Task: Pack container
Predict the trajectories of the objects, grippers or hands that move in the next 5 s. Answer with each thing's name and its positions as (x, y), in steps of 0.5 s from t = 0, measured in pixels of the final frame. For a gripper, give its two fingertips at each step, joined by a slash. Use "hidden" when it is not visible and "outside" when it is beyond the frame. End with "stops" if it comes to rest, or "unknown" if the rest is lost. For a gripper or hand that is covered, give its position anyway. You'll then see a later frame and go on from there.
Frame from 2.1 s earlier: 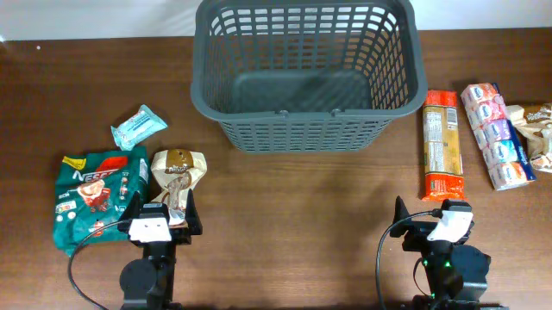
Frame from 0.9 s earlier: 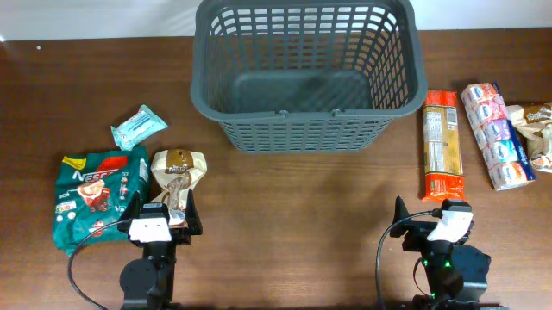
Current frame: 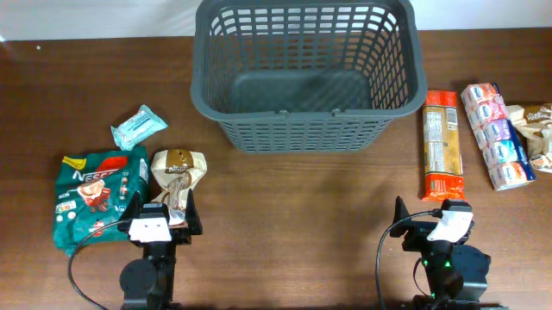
robot's left gripper: (141, 192)/(189, 190) (142, 191)/(190, 190) (148, 194)/(195, 195) (107, 135)/(164, 132) (82, 122)/(138, 115) (71, 189)/(125, 173) (90, 198)/(136, 185) (108, 197)/(152, 188) (111, 199)/(152, 192) (107, 201)/(144, 193) (120, 199)/(121, 199)
robot's right gripper: (399, 198)/(443, 201) (399, 198)/(443, 201) (399, 194)/(443, 195) (425, 189)/(478, 193) (434, 173)/(489, 180) (420, 170)/(471, 175) (417, 173)/(468, 178) (417, 174)/(467, 179) (416, 179)/(466, 184) stops

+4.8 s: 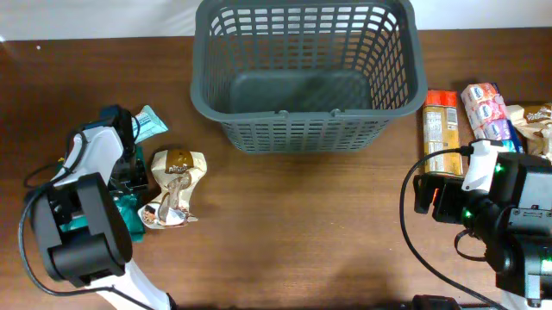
green Nescafe coffee bag: (100, 197) (98, 196) (96, 191) (93, 180) (89, 167) (88, 147) (133, 152) (170, 146) stops
crumpled beige and brown pouch: (174, 189) (174, 189) (174, 189) (174, 189) (174, 189) (174, 189) (188, 186) (229, 186) stops
small light teal packet: (140, 128) (140, 128) (140, 128) (140, 128) (140, 128) (140, 128) (134, 120) (128, 108) stops
robot's left gripper: (113, 201)/(133, 196) (120, 199)/(120, 199) (117, 190)/(118, 190) (111, 179)/(111, 179) (98, 171)/(98, 171) (91, 146)/(91, 146) (77, 109)/(77, 109) (101, 107)/(104, 106) (122, 128)/(148, 116) (143, 164)/(173, 144) (132, 169)/(159, 141)

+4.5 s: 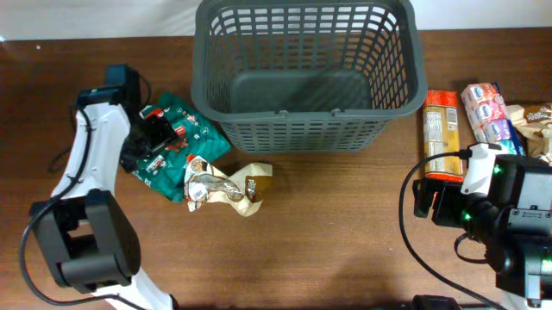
green Nescafe coffee bag: (170, 146) (171, 146) (172, 146) (171, 147) (162, 150) (152, 152) (141, 156) (134, 151) (119, 132) (103, 103) (131, 70)
robot's left gripper: (143, 164)/(173, 144) (132, 169)/(159, 141) (143, 184)/(166, 154) (152, 179)/(172, 151) (164, 161)/(165, 159) (148, 169)/(149, 168) (125, 163)/(126, 161) (121, 162)/(122, 160) (103, 142)/(104, 140) (90, 116)/(92, 116) (82, 74)/(84, 74)

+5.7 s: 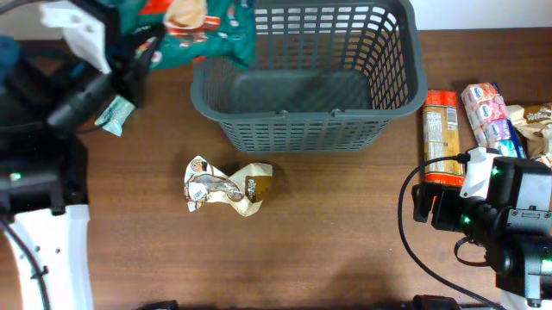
green Nescafe coffee bag: (185, 22) (246, 34) (307, 46) (291, 86) stops
robot's left gripper: (156, 24)/(158, 26) (258, 26)/(259, 27) (286, 52)/(287, 53) (271, 28)/(299, 44) (179, 22)/(224, 31) (124, 93)/(163, 89) (153, 146)/(184, 140) (182, 184)/(210, 177) (189, 200)/(215, 194) (195, 202)/(220, 196) (193, 198)/(217, 192)

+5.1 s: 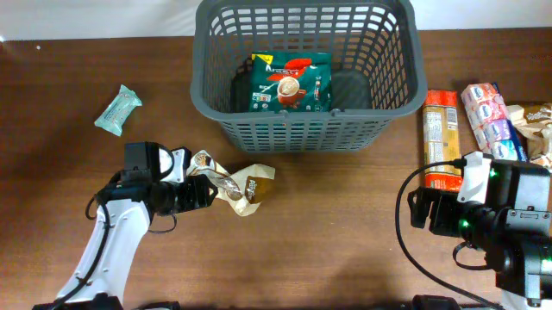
crumpled beige and brown pouch: (231, 184) (232, 184) (233, 183) (234, 183) (214, 182) (195, 181) (180, 181) (181, 180) (183, 179) (185, 175) (187, 169)
robot's left gripper: (192, 196)/(216, 190) (186, 191)/(211, 185) (188, 190)/(211, 184) (192, 183)/(207, 180) (198, 184)/(198, 184) (160, 195)/(160, 195) (148, 201)/(158, 194) (138, 202)/(153, 191) (149, 191)/(162, 177) (169, 187)/(178, 170) (170, 189)/(179, 169)

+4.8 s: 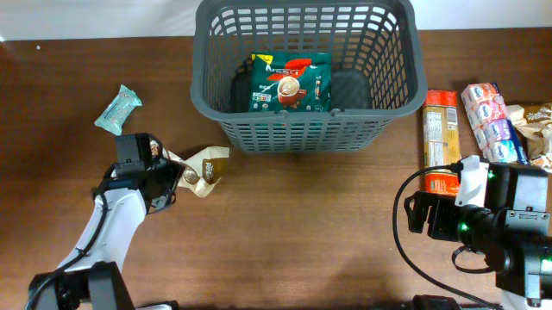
crumpled beige and brown pouch: (187, 169) (187, 170) (186, 171) (185, 164) (177, 132) (161, 62) (223, 68) (285, 75) (310, 84) (310, 89) (310, 89)
robot's left gripper: (170, 187)/(178, 169) (168, 189)/(176, 170) (169, 188)/(178, 168) (175, 174)/(176, 173) (151, 122)/(153, 121) (145, 21)/(147, 20) (245, 14)/(247, 15) (305, 45)/(307, 46) (297, 63)/(319, 82) (192, 5)/(232, 23) (116, 43)/(152, 51)

